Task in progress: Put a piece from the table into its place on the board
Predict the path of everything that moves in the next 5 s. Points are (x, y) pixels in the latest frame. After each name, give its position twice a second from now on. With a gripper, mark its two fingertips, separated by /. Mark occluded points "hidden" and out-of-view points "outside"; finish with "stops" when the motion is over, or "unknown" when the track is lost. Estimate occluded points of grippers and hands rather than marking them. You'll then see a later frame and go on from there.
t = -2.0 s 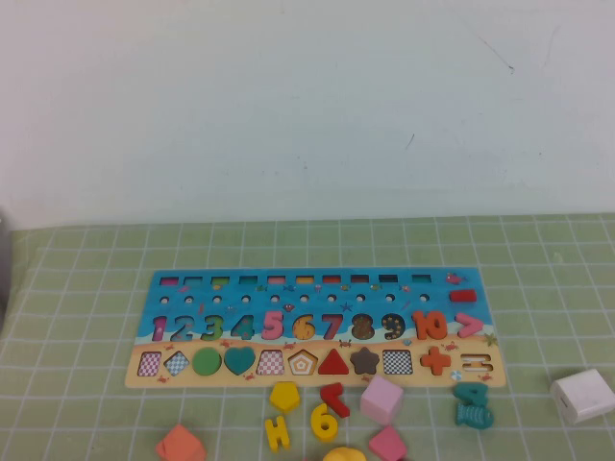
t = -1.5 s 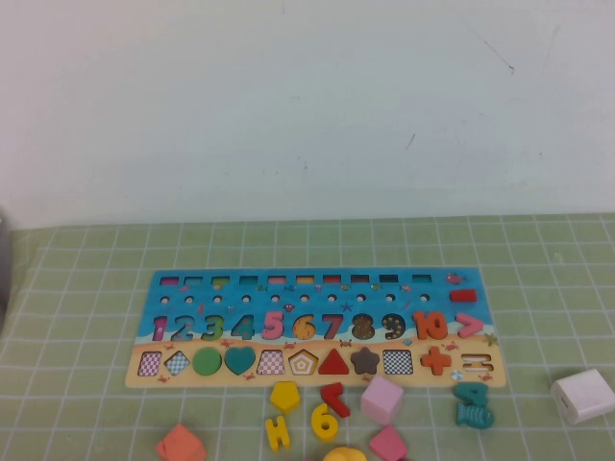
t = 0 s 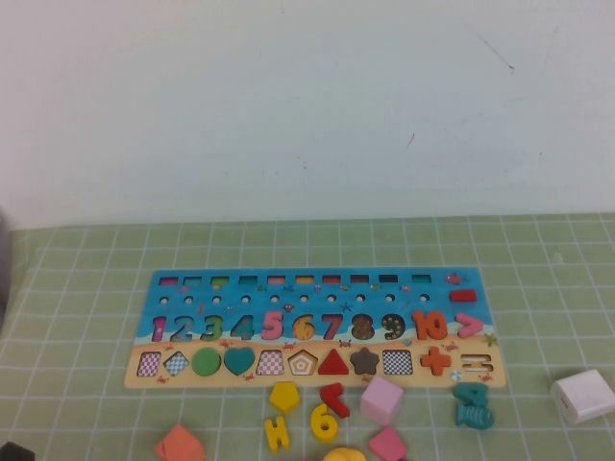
yellow number 6: (324, 423) (324, 423) (324, 423) (324, 423) (324, 423) hidden hidden hidden hidden hidden (321, 407)
robot's left gripper: (25, 456)/(25, 456) (106, 360)/(106, 360) (159, 289)/(159, 289) (266, 343)/(266, 343) (302, 390)/(306, 402) (304, 385)/(321, 429) (311, 384)/(329, 427) (307, 403)/(325, 445) (309, 406)/(326, 448) (335, 375)/(342, 393) (312, 380)/(331, 406)

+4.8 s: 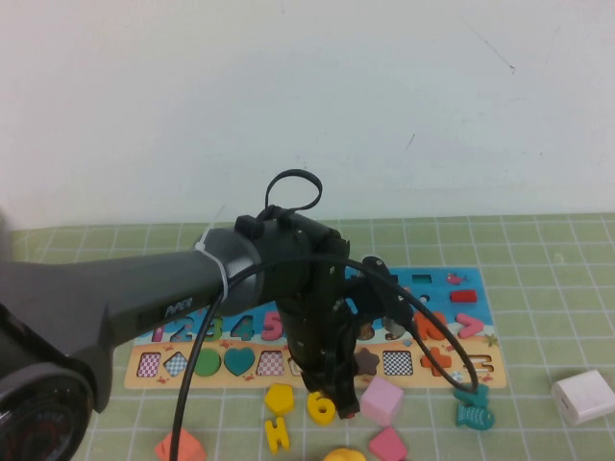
yellow number 6: (321, 407) (321, 407) (321, 407) (321, 407) (321, 407) (321, 407) (315, 416) (302, 372) (300, 345) (301, 324) (303, 320)
red number 7: (338, 401) (338, 401) (338, 401) (343, 398) (347, 396) stops
robot's left gripper: (326, 375)/(333, 391) (300, 382)/(338, 408) (299, 400)/(343, 410) (297, 426)/(341, 427) (303, 423)/(338, 421) (305, 415)/(338, 413) (304, 420)/(330, 420) (299, 377)/(324, 385) (270, 306)/(292, 316) (289, 316)/(307, 327) (296, 307)/(313, 319)

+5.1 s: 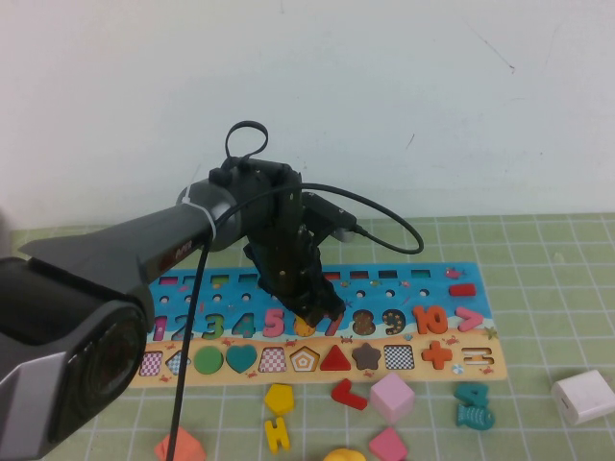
robot's left gripper: (297, 307)/(313, 319) (299, 316)/(315, 329) (295, 316)/(312, 329) (291, 313)/(317, 332) (284, 314)/(305, 332) (297, 256)/(301, 260) (293, 228)/(293, 228) (164, 318)/(165, 318) (44, 427)/(44, 427) (8, 432)/(8, 432) (22, 435)/(22, 435)

